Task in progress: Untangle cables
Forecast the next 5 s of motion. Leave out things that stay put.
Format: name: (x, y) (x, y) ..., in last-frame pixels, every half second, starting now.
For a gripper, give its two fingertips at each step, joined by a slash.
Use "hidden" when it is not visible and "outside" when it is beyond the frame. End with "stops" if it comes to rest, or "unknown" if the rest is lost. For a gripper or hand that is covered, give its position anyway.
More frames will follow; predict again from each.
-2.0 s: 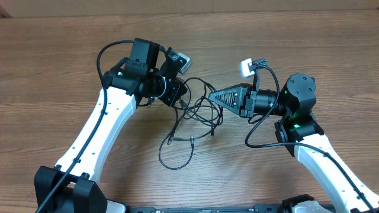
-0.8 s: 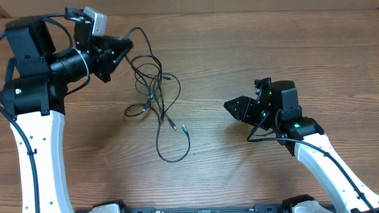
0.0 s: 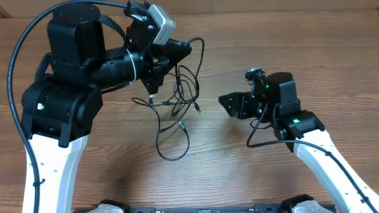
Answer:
long black cable with silver plugs: (176, 106) (177, 107) (178, 108) (176, 113) (172, 120) (174, 120) (175, 120) (176, 118) (172, 108) (163, 89) (147, 79)
thin black cable with white tag: (172, 95) (171, 97) (169, 100) (169, 103) (169, 107) (164, 111) (160, 115) (160, 115) (170, 115) (190, 116) (211, 120)
short black USB cable: (186, 92) (186, 100) (186, 107) (188, 112) (192, 110) (193, 105) (194, 99) (194, 99) (209, 100) (242, 104) (269, 113)
robot's left gripper: (189, 49)/(189, 49) (194, 55)/(194, 55) (195, 55)/(195, 55) (193, 55)/(193, 56) (164, 65)/(176, 72) (168, 75)/(180, 79) (172, 85)/(187, 89) (182, 94)/(188, 96) (150, 71)/(150, 71) (71, 56)/(71, 56) (43, 45)/(44, 45)
robot's right gripper: (220, 99)/(234, 97) (207, 96)/(217, 93) (195, 105)/(203, 100) (198, 113)/(198, 113) (190, 100)/(190, 100) (183, 96)/(183, 96) (196, 84)/(196, 84) (196, 83)/(196, 83) (243, 108)/(243, 108) (283, 110)/(283, 110) (313, 116)/(313, 116)

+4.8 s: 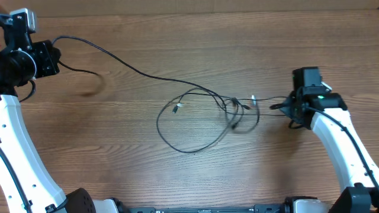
long black cable with silver plugs: (160, 80) (128, 78) (60, 97) (25, 105) (29, 96) (33, 88) (37, 93) (38, 99) stops
thin black cable with white tag: (199, 117) (228, 123) (246, 128) (250, 129) stops
short black USB cable: (256, 108) (290, 120) (306, 132) (308, 137) stops
robot's left gripper: (58, 53)/(58, 53) (1, 38)/(1, 38) outside (67, 32)/(67, 32) (21, 60)/(21, 60) outside outside/(16, 49) (49, 48)/(80, 35) (120, 40)/(148, 41) (194, 76)/(217, 80) (236, 115)/(261, 111)
robot's right gripper: (297, 112)/(297, 112) (337, 126)/(337, 126) (356, 135)/(356, 135) (313, 109)/(313, 109) (305, 108)/(305, 108) (305, 109)/(305, 109) (300, 109)/(306, 115) (297, 108)/(307, 120) (294, 114)/(308, 127) stops

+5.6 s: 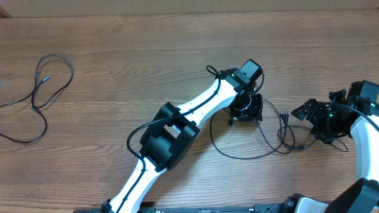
thin black cable with white tag: (250, 129) (249, 121) (201, 81) (158, 62) (146, 69) (139, 76) (136, 92) stops
short black USB cable: (308, 137) (297, 136) (228, 104) (173, 91) (166, 98) stops
robot's left gripper: (255, 120)/(261, 118) (253, 108)/(253, 108) (189, 40)/(189, 40) (182, 6)/(182, 6) (187, 2)/(187, 2) (146, 11)/(158, 13) (133, 28)/(157, 33) (135, 50)/(157, 54) (114, 88)/(151, 86) (160, 94)/(185, 93) (188, 107)/(202, 108)
robot's right gripper: (293, 114)/(310, 129) (293, 114)/(310, 129) (293, 113)/(310, 129) (282, 107)/(296, 119) (236, 108)/(254, 109) (235, 109)/(252, 110) (235, 110)/(252, 111) (235, 111)/(253, 112) stops

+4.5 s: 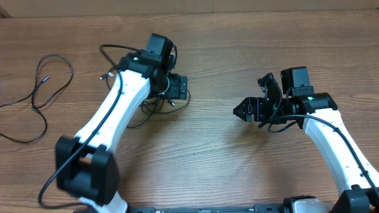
thin black cable with white tag: (136, 92) (136, 92) (136, 92) (136, 92) (149, 83) (170, 68) (192, 53) (185, 49) (189, 44) (163, 41) (184, 40)
short black USB cable: (167, 99) (167, 99) (167, 99) (167, 99) (175, 100) (188, 100) (201, 101) (192, 90) (192, 82) (159, 74) (173, 83)
robot's left gripper: (160, 94)/(185, 93) (188, 107)/(202, 108) (196, 101)/(201, 101) (179, 92)/(193, 93) (197, 106)/(197, 106) (197, 35)/(197, 35) (186, 12)/(186, 12) outside outside outside outside
robot's right gripper: (236, 112)/(254, 114) (236, 113)/(254, 114) (236, 113)/(254, 115) (236, 113)/(254, 115) (236, 114)/(254, 115) (236, 114)/(254, 115) (236, 113)/(254, 115) (236, 111)/(254, 113) (236, 110)/(254, 112) (233, 108)/(250, 109) (211, 95)/(220, 87)

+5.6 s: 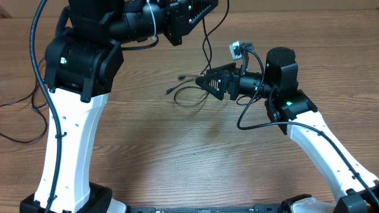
thin black cable with white tag: (208, 38) (209, 41) (207, 46) (190, 44) (154, 35) (128, 49) (108, 71) (75, 89) (36, 123) (30, 126) (33, 120)
short black USB cable: (191, 93) (194, 97) (195, 102) (193, 102) (186, 95) (174, 99) (175, 111) stops
robot's left gripper: (215, 1)/(215, 1) (216, 2)/(216, 2) outside outside outside (106, 3)/(106, 3) (82, 11)/(82, 11) (16, 43)/(16, 43) outside outside outside
robot's right gripper: (198, 79)/(207, 71) (196, 62)/(205, 56) (194, 72)/(203, 72) (220, 94)/(231, 98) (227, 95)/(240, 100) (227, 95)/(240, 100) (227, 96)/(240, 101) stops

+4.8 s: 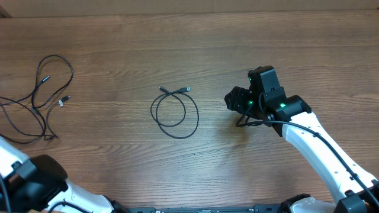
thin black cable with white tag: (31, 121) (36, 117) (40, 118) (54, 116) (63, 114) stops
robot's left gripper: outside outside outside outside (60, 54)/(76, 41) (117, 65)/(137, 63) (121, 85)/(140, 82) (119, 108)/(137, 105) (129, 95)/(150, 94) (151, 101)/(167, 105) (155, 103)/(168, 107)
robot's right gripper: (228, 99)/(241, 104) (228, 99)/(241, 104) (228, 99)/(241, 104) (228, 99)/(241, 104) (224, 102)/(248, 111) (225, 107)/(250, 117) stops

